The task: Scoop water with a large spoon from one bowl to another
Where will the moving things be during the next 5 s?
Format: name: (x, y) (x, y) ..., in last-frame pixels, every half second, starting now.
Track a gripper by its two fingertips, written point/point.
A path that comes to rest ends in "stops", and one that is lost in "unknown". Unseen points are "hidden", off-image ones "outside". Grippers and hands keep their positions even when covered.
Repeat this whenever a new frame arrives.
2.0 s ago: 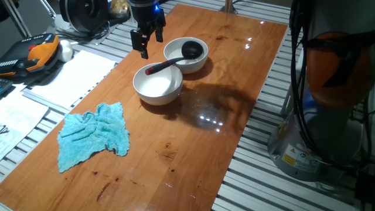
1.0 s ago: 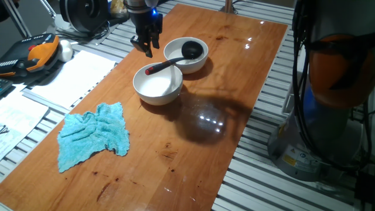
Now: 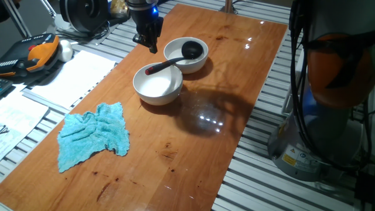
gripper: (153, 51)/(153, 51) (156, 51)/(156, 51) (160, 50)/(160, 50) (161, 50)/(161, 50) (165, 50)/(165, 50) (169, 50)/(169, 50) (169, 50)/(169, 50) (168, 50)/(168, 50) (167, 50)/(167, 50) (164, 50)/(166, 50) (159, 50)/(167, 52)

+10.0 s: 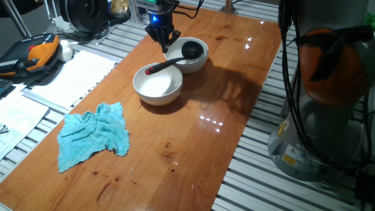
gripper: (165, 51)/(165, 51) (164, 52)/(166, 52) (162, 53)/(168, 55) (163, 54)/(169, 57) (164, 56)/(170, 59) (165, 59)/(172, 61) (163, 58)/(174, 63) (162, 60)/(173, 65) (162, 62)/(173, 66) stops

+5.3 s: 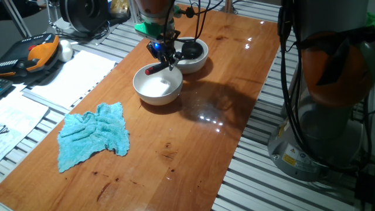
black ladle with red tip: (179, 57) (179, 57) (179, 57) (179, 56) (180, 55) (180, 54) (181, 53) (181, 52) (181, 52) (179, 50) (179, 49)
gripper: (164, 65)/(170, 68) (164, 66)/(170, 68) (164, 66)/(171, 68) (166, 66)/(171, 68) (167, 65)/(172, 67) (168, 63)/(174, 65) (170, 61)/(175, 63) (170, 59)/(176, 61) (170, 56)/(175, 58) (169, 53)/(175, 55) (169, 52)/(175, 53)

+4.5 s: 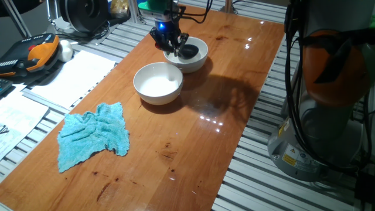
gripper: (169, 53)/(175, 55) (169, 52)/(175, 53) (169, 49)/(174, 50) (168, 47)/(174, 48) (168, 46)/(174, 47) (168, 44)/(173, 45) (171, 45)/(177, 46) (173, 49)/(179, 49) (173, 51)/(178, 51) stops

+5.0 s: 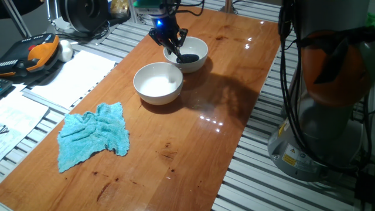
black ladle with red tip: (179, 51) (179, 50) (178, 48) (177, 45) (177, 42) (178, 41) (178, 41) (177, 40) (175, 39) (172, 39) (170, 41)
gripper: (170, 52)/(176, 53) (171, 51)/(176, 52) (170, 48)/(176, 49) (169, 44)/(176, 45) (170, 43)/(176, 43) (170, 41)/(177, 42) (170, 41)/(177, 42) (170, 40)/(176, 41) (167, 38)/(174, 39) (165, 39)/(172, 40) (163, 40)/(170, 41)

